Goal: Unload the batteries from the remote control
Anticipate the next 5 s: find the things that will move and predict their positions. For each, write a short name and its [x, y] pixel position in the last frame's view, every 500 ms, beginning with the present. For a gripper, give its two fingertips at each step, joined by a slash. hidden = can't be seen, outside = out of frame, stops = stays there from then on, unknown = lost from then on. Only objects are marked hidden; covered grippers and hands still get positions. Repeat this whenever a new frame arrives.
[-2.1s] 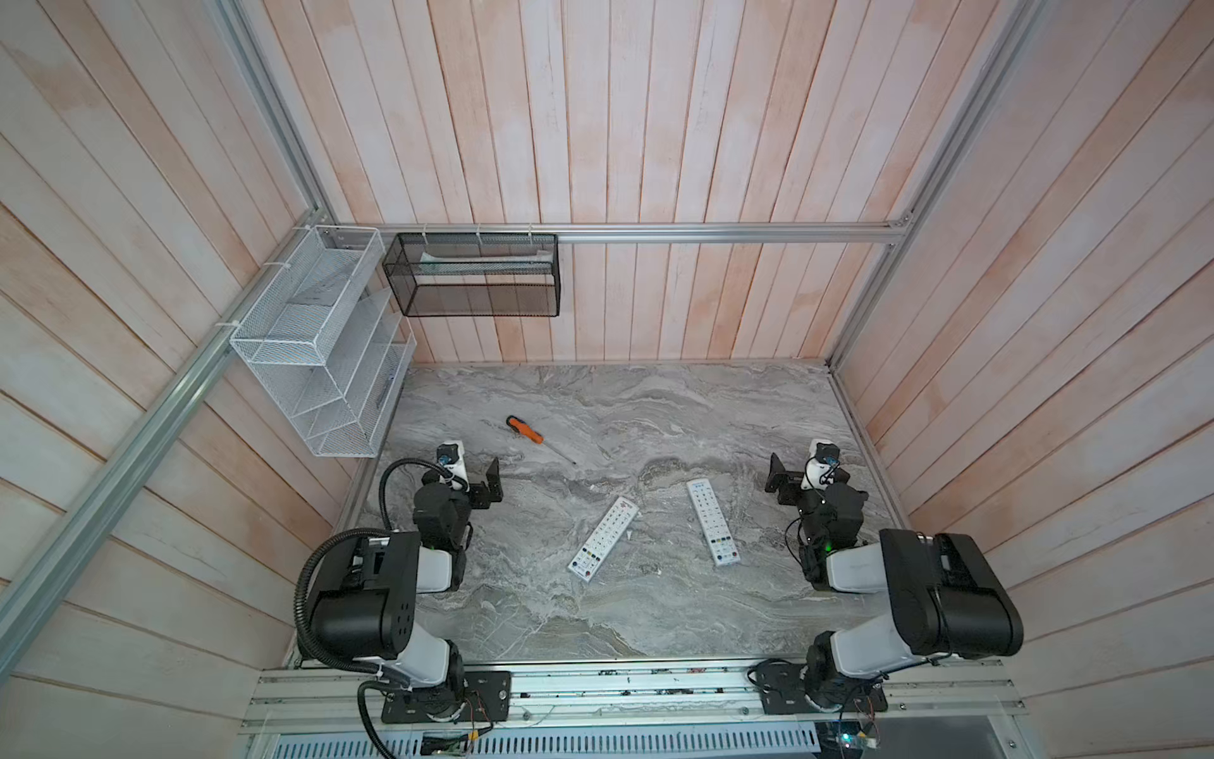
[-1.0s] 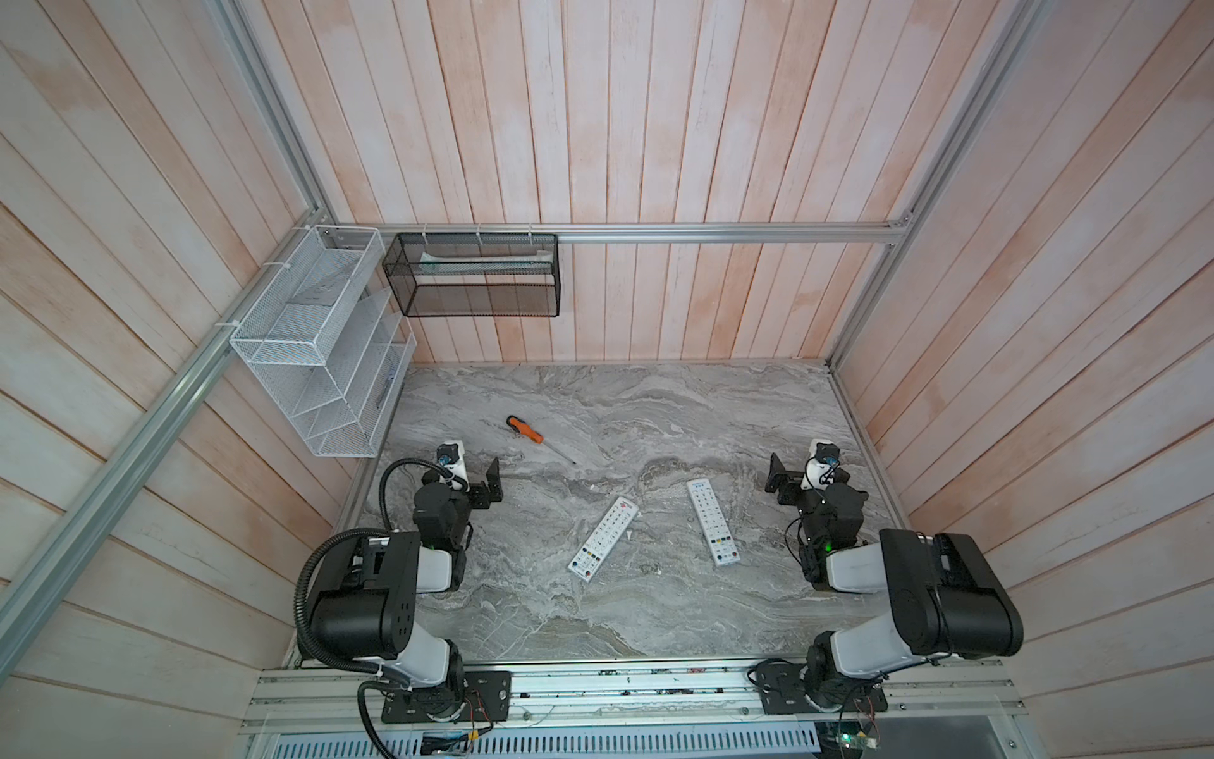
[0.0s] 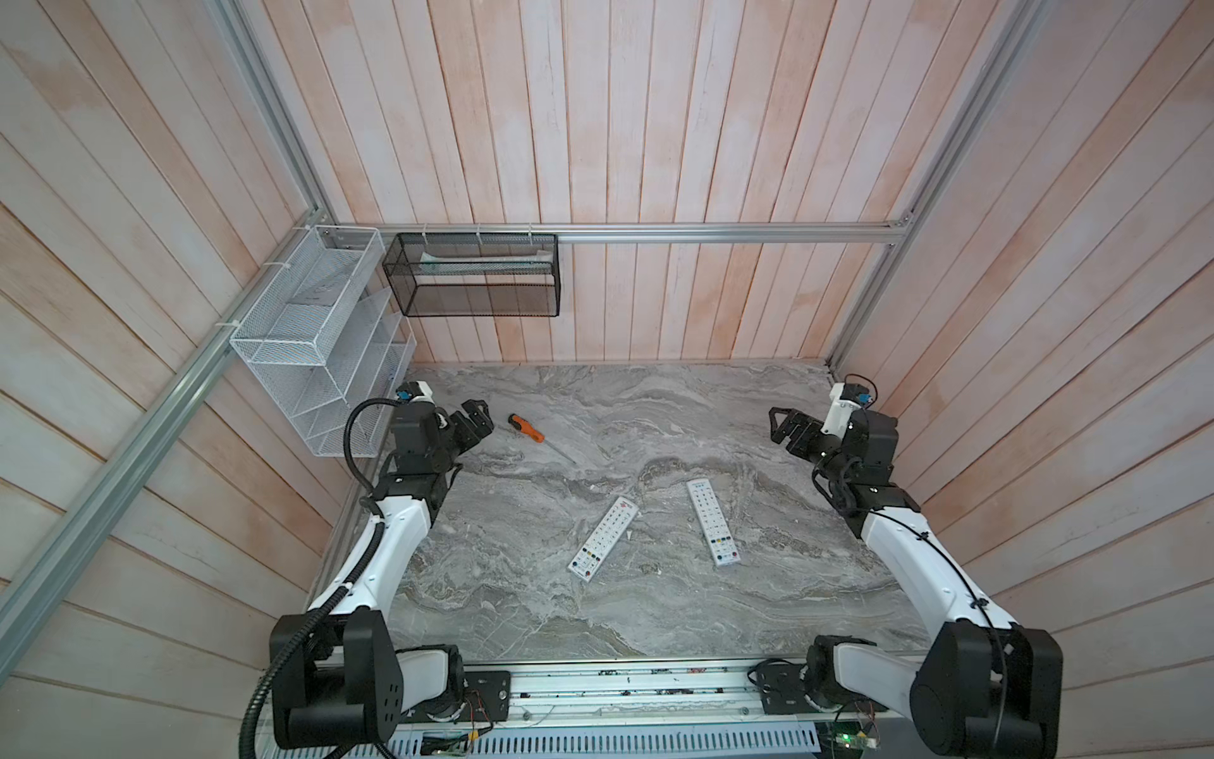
robot's left gripper: [447, 428]/[484, 404] [484, 441]/[515, 415] [494, 435]/[523, 409] [503, 428]/[530, 402] [513, 431]/[536, 410] [513, 435]/[533, 419] [533, 470]/[564, 456] [591, 488]/[627, 506] [599, 499]/[633, 523] [608, 509]/[625, 521] [603, 463]/[622, 468]
robot's right gripper: [773, 410]/[809, 426] [710, 433]/[740, 442] [686, 444]/[717, 449] [684, 455]/[716, 459] [685, 465]/[717, 469] [684, 468]/[714, 472] [686, 470]/[717, 477] [688, 472]/[720, 480] [689, 475]/[722, 483] [687, 476]/[720, 484] [672, 471]/[703, 478]

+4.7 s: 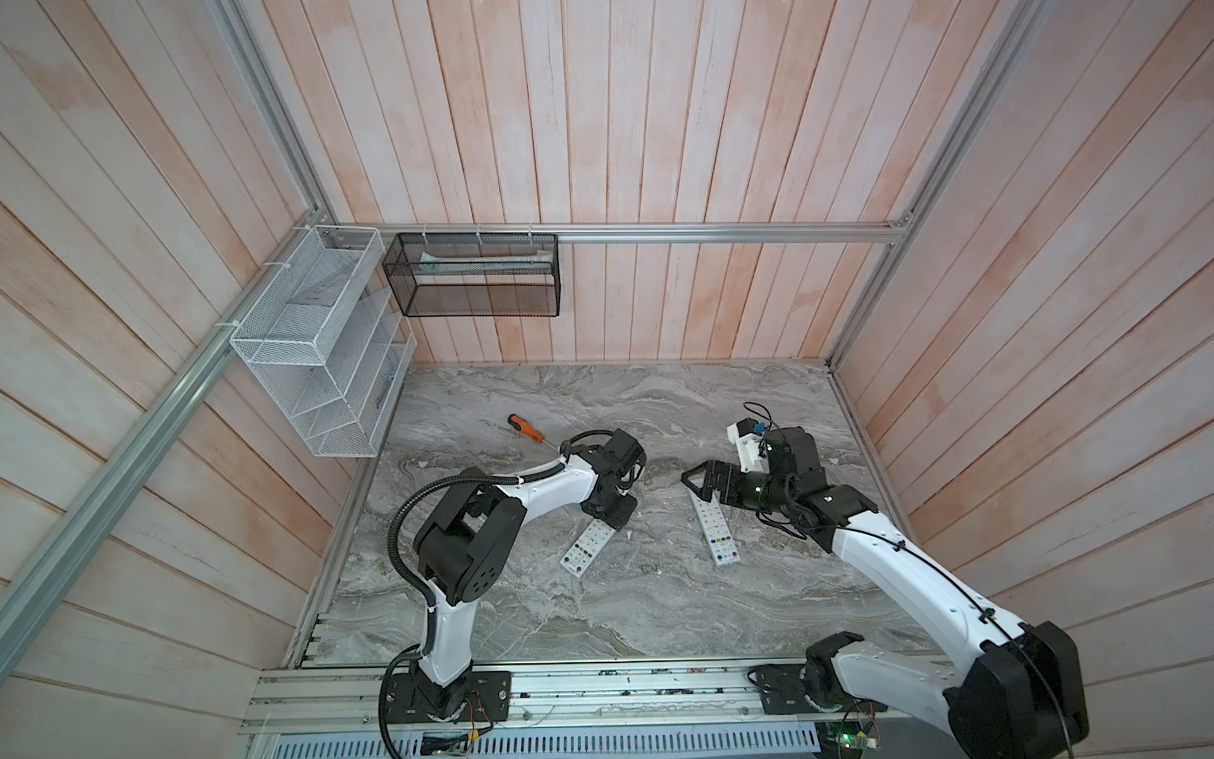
white remote control: [598, 537] [602, 510] [606, 484] [608, 484] [609, 482] [609, 476] [609, 470] [615, 479] [621, 486] [634, 517] [620, 499]
white battery cover: hidden hidden hidden hidden hidden hidden hidden hidden [610, 456] [645, 487] [641, 473]
robot's left gripper: [607, 508]/[625, 520] [593, 434]/[607, 432] [618, 438]/[619, 435] [624, 445]/[622, 443] [624, 440]/[623, 439] [615, 428]/[615, 427] [605, 428]/[606, 427] [578, 464]/[592, 462] [569, 479]/[589, 478] [588, 541]/[615, 556] [594, 517]/[616, 524]
robot's right gripper: [683, 477]/[716, 485] [660, 463]/[685, 466] [625, 469]/[636, 456] [600, 486]/[607, 468] [599, 481]/[605, 469] [596, 491]/[600, 482] [597, 491]/[605, 483] [618, 495]/[635, 480] [615, 500]/[633, 488] [619, 518]/[634, 531] [612, 491]/[618, 511]

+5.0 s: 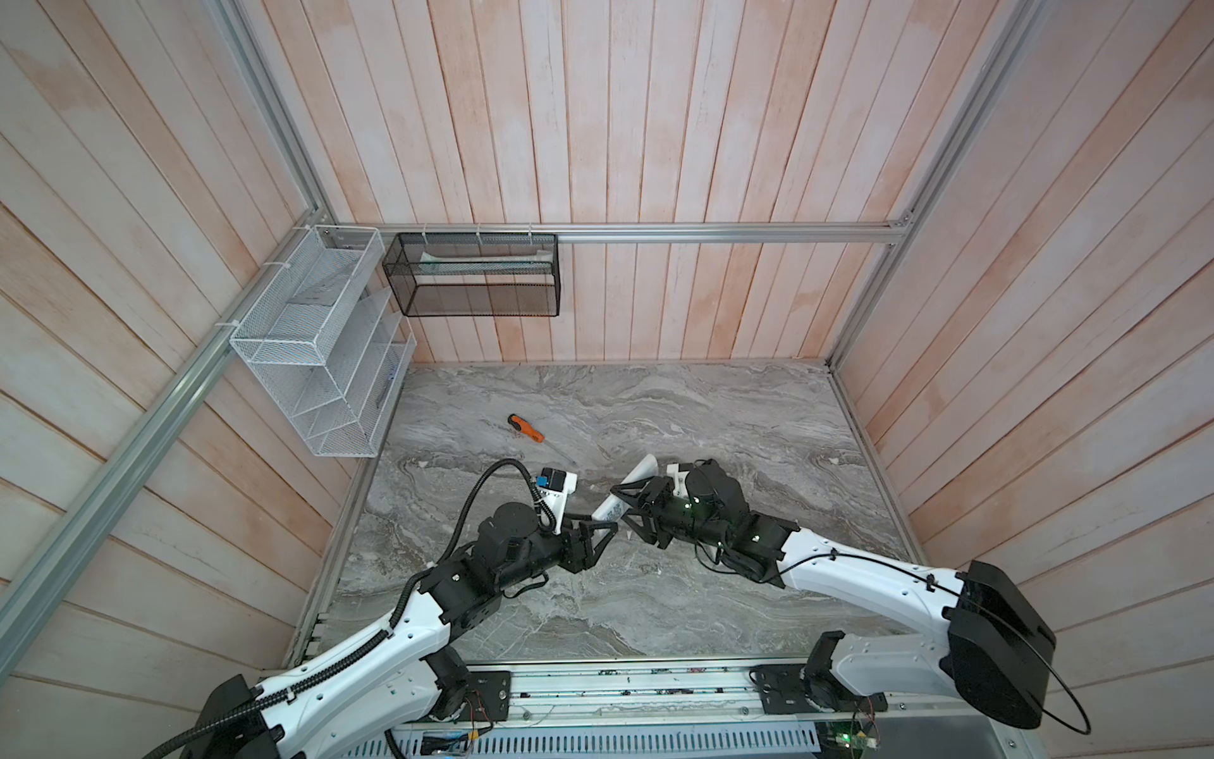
white remote control: [620, 499] [621, 504] [619, 509] [605, 514] [607, 535] [607, 544] stops
white battery cover: [641, 472] [644, 480] [643, 489] [628, 506] [631, 531] [632, 542] stops
robot's left gripper: [593, 519]/[616, 527] [604, 514]/[616, 518] [606, 515]/[613, 517] [592, 519]/[599, 519] [588, 533]/[594, 532] [585, 542]/[591, 541] [585, 544]/[590, 543] stops
robot's right gripper: [613, 490]/[619, 510] [612, 495]/[616, 516] [612, 492]/[624, 526] [632, 527]/[669, 534] [620, 530]/[658, 532] [615, 541]/[651, 544] [617, 545]/[650, 550] [615, 545]/[647, 550] stops

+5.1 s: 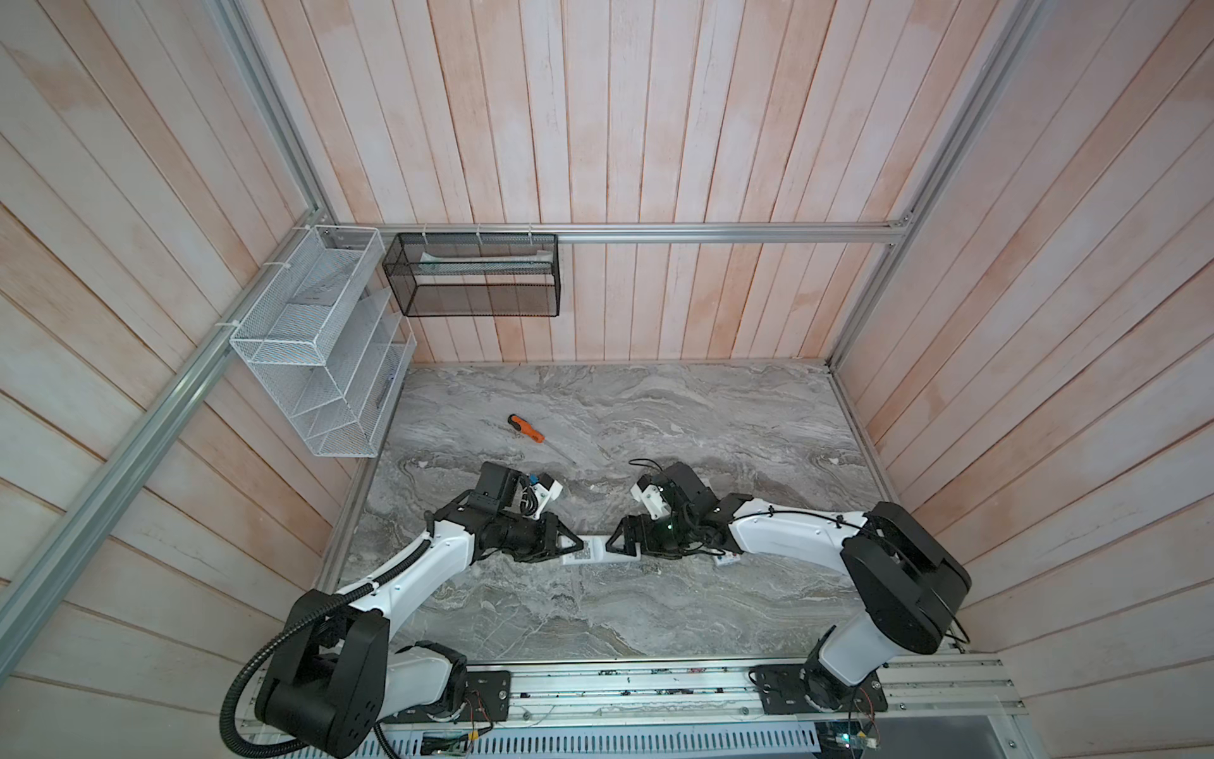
robot's right gripper: [607, 548]/[638, 551] [610, 548]/[638, 551] [608, 546]/[637, 548] [613, 543]/[645, 541] [640, 542]/[677, 537] [614, 543]/[650, 539] [611, 547]/[646, 545] [610, 546]/[644, 545] [611, 544]/[644, 544] [605, 539]/[644, 531] [614, 538]/[656, 524]

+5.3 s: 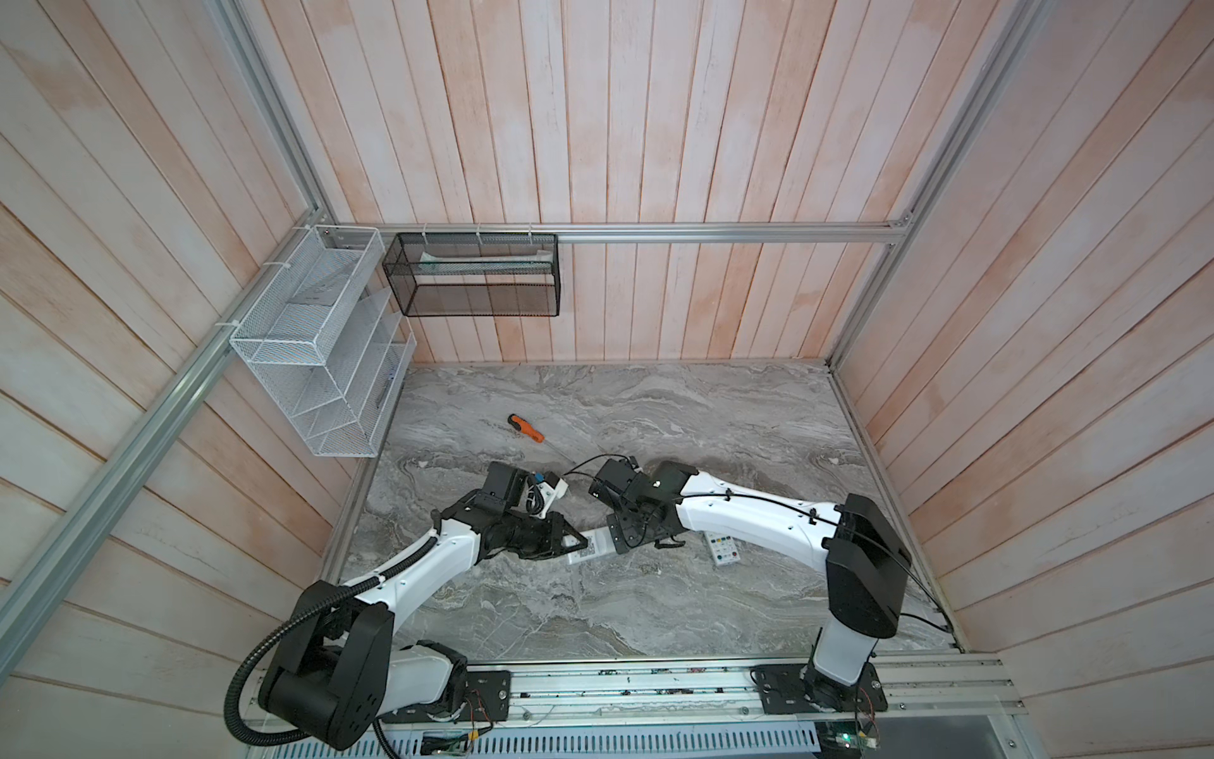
robot's left gripper: [581, 546]/[585, 545] [581, 548]/[585, 546] [582, 549]/[586, 548] [584, 551]/[589, 549] [563, 550]/[578, 543] [540, 548]/[575, 537] [516, 458]/[554, 447] [503, 454]/[535, 431] [505, 425]/[527, 399] [508, 428]/[523, 410] [521, 425]/[527, 417]
robot's right gripper: [625, 536]/[668, 521] [654, 531]/[701, 523] [635, 532]/[671, 535] [635, 519]/[667, 523] stops

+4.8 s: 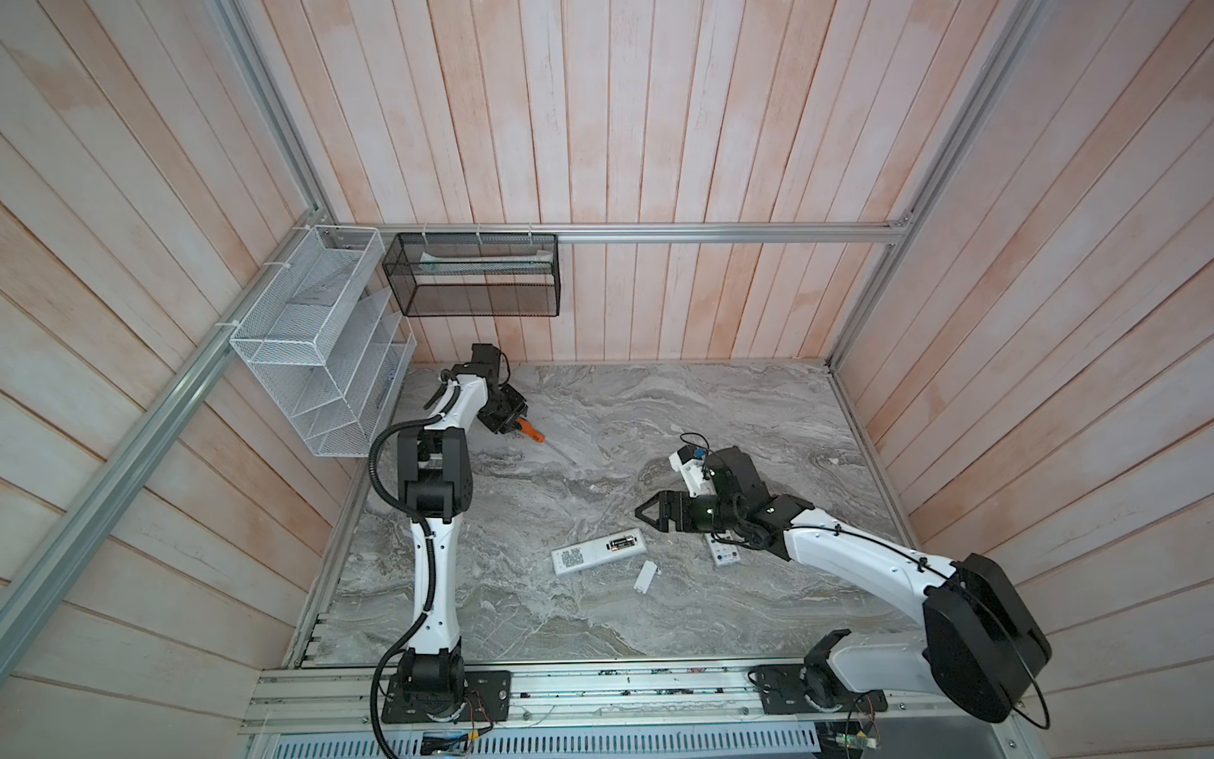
orange-handled screwdriver: [539, 438] [555, 431] [576, 433] [613, 467] [632, 475] [641, 480] [653, 482] [678, 472] [687, 481] stops
robot's left gripper: [514, 427]/[525, 415] [524, 422]/[531, 414] [574, 391]/[583, 389] [620, 422]/[627, 422] [639, 431]/[646, 431] [649, 435]/[656, 436] [635, 436]/[654, 437] [608, 491]/[622, 492] [641, 492]/[657, 501] [652, 489]/[662, 491] [667, 493]/[675, 495]
robot's right gripper: [636, 513]/[665, 514] [642, 515]/[671, 517] [645, 493]/[672, 493] [629, 470]/[652, 468] [622, 458]/[643, 458] [631, 453]/[638, 454] [645, 453]/[652, 455] [686, 444]/[691, 452] [701, 452]/[703, 463] [709, 458]/[710, 469] [713, 457]/[713, 468]

